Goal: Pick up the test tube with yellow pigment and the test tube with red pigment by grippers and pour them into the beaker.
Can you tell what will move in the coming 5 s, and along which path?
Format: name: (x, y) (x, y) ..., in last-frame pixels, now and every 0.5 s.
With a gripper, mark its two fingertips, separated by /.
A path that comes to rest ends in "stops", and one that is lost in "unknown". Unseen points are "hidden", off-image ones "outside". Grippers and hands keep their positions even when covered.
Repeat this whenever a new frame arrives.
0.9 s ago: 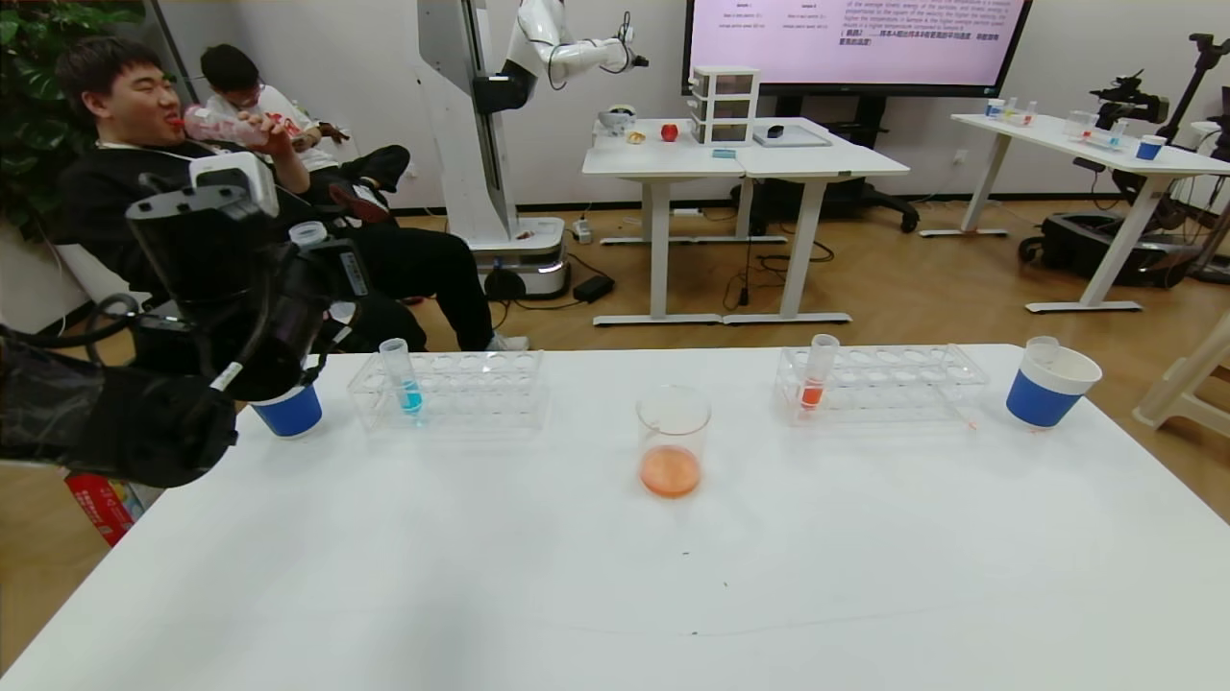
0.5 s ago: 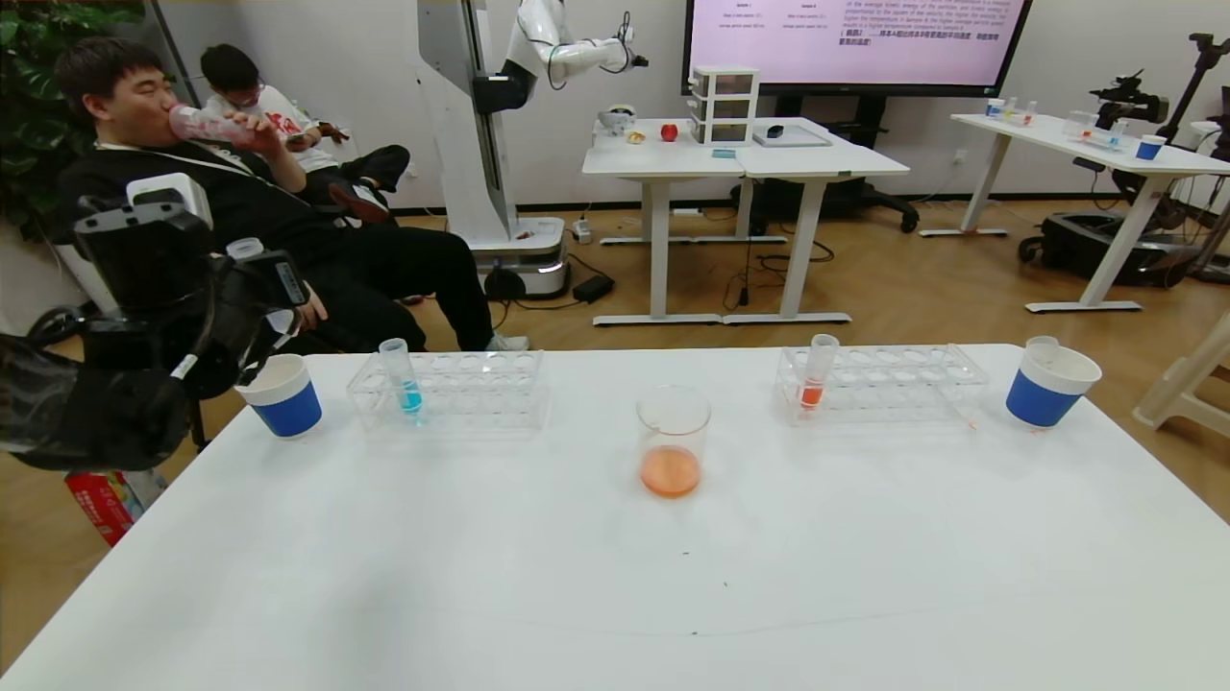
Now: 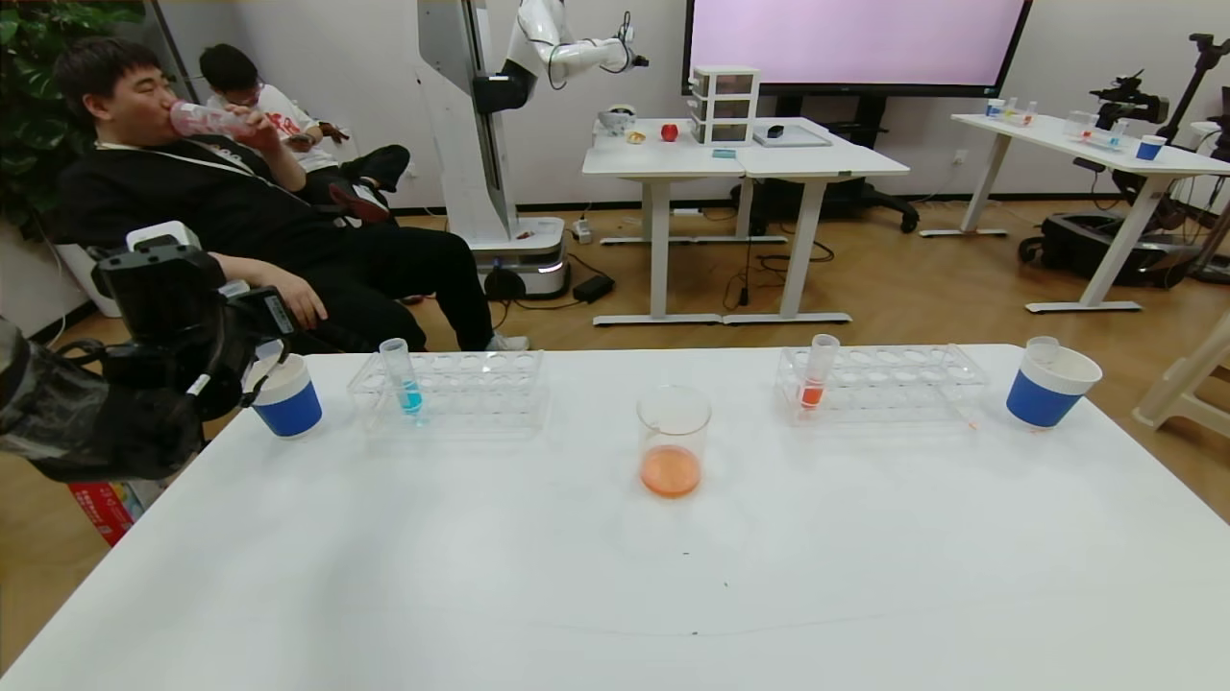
empty clear test tube: (254, 326) (270, 361) (276, 374) (282, 383) hidden (286, 386) stops
robot's left gripper: (232, 306)/(255, 299) (238, 332)/(260, 325) (241, 349)/(263, 342) (245, 359)/(267, 351) (227, 370)/(291, 349) (213, 350)/(303, 320) (288, 281)/(382, 259) (250, 201)/(369, 184) outside/(142, 177) outside outside

